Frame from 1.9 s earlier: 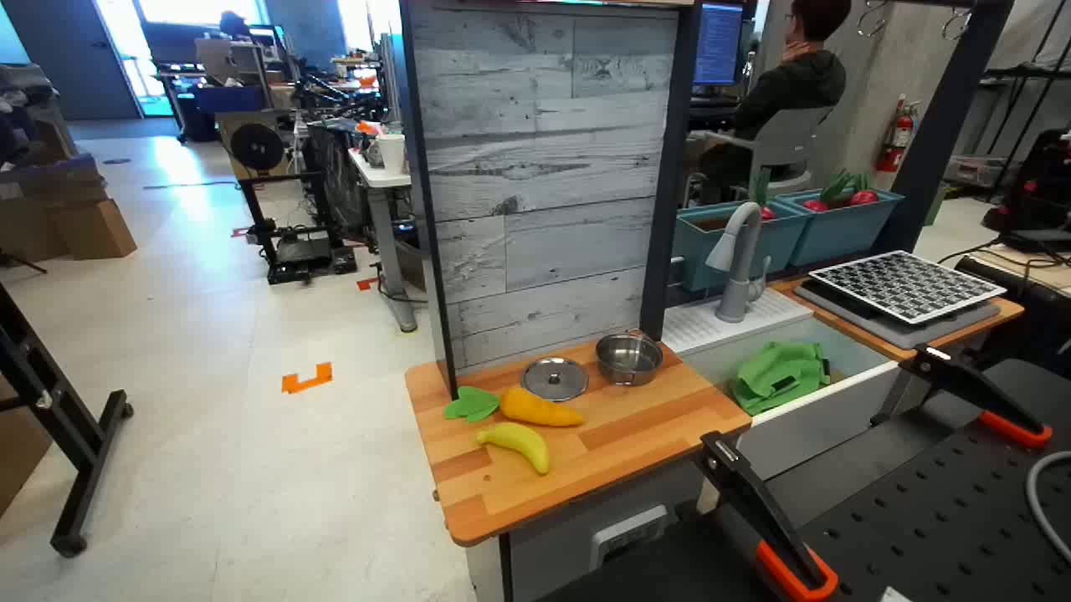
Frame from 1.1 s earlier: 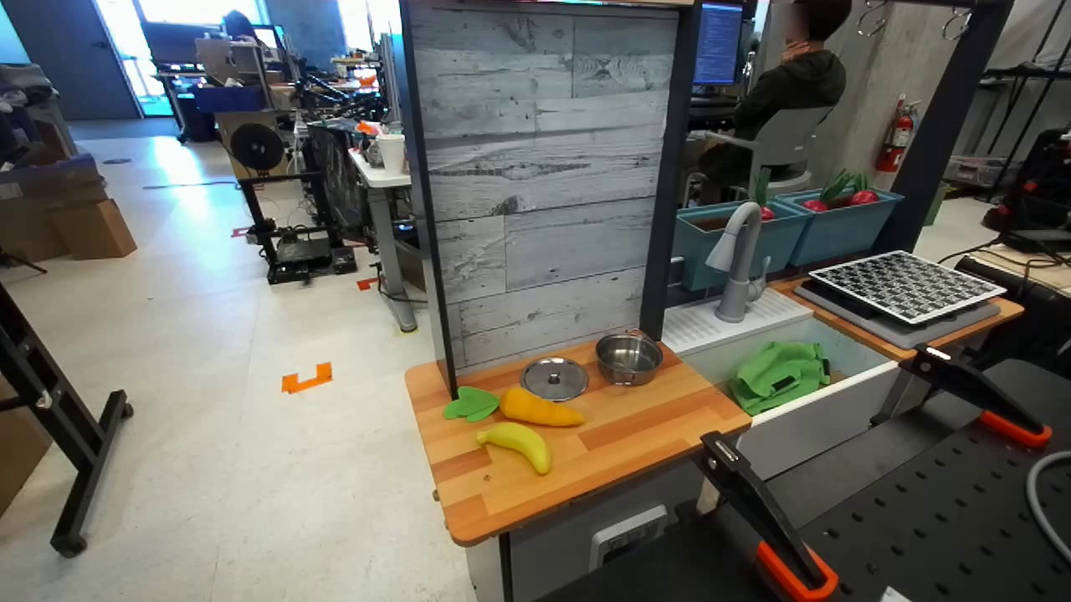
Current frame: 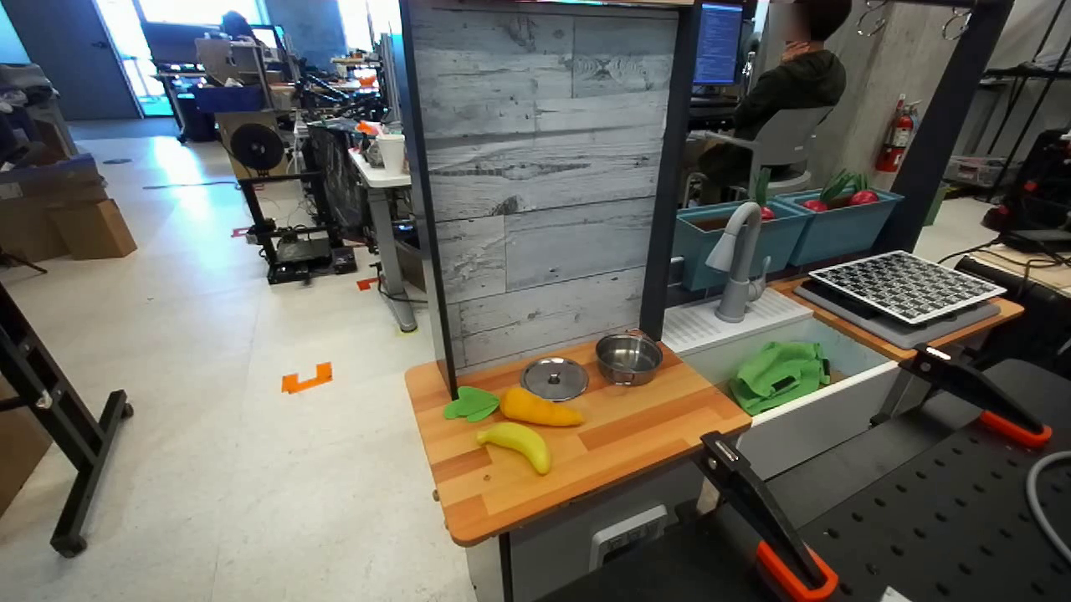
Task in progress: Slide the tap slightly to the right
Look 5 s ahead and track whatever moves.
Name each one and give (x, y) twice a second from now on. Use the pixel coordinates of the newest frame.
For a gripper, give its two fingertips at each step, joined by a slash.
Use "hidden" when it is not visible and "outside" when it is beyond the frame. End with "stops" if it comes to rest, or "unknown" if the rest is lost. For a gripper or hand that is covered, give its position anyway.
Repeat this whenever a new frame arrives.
gripper: outside outside outside (797, 47)/(705, 34) (796, 122)/(715, 114) (785, 157)/(713, 147) (781, 183)/(714, 173) (797, 204)/(731, 193) (803, 222)/(737, 211) (790, 227)/(727, 215) (768, 230)/(714, 218)

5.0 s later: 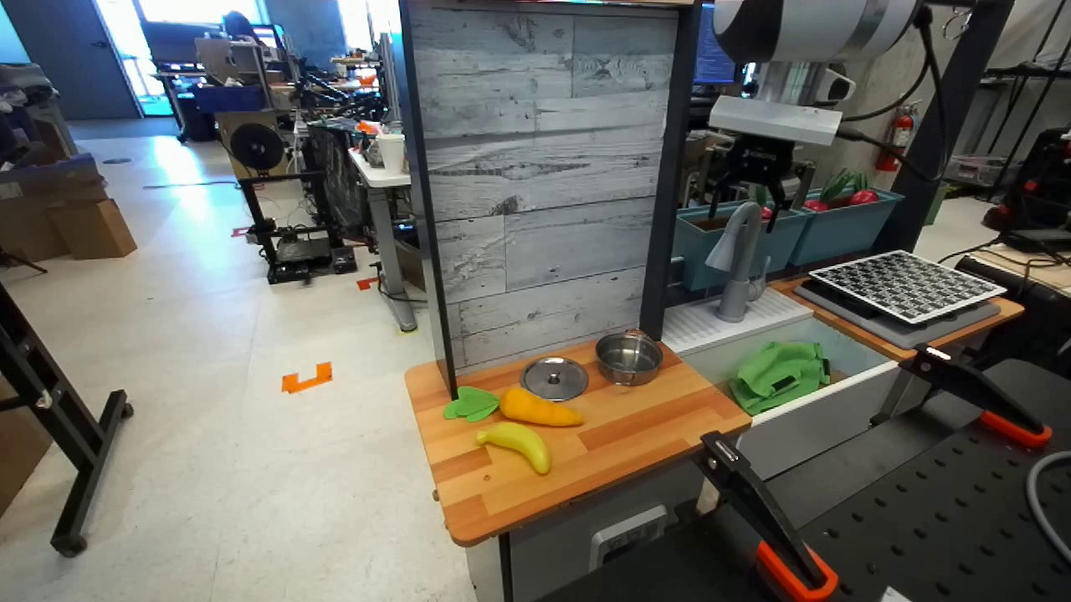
gripper: (768, 230)/(714, 218) (741, 234)/(720, 229) (739, 234)/(723, 231) (745, 236)/(729, 233) (771, 240)/(755, 239) (781, 240)/(766, 240) (788, 240)/(771, 240) (823, 240)/(774, 241) (834, 240)/(774, 242) (836, 235)/(778, 238) (860, 189)/(797, 190)

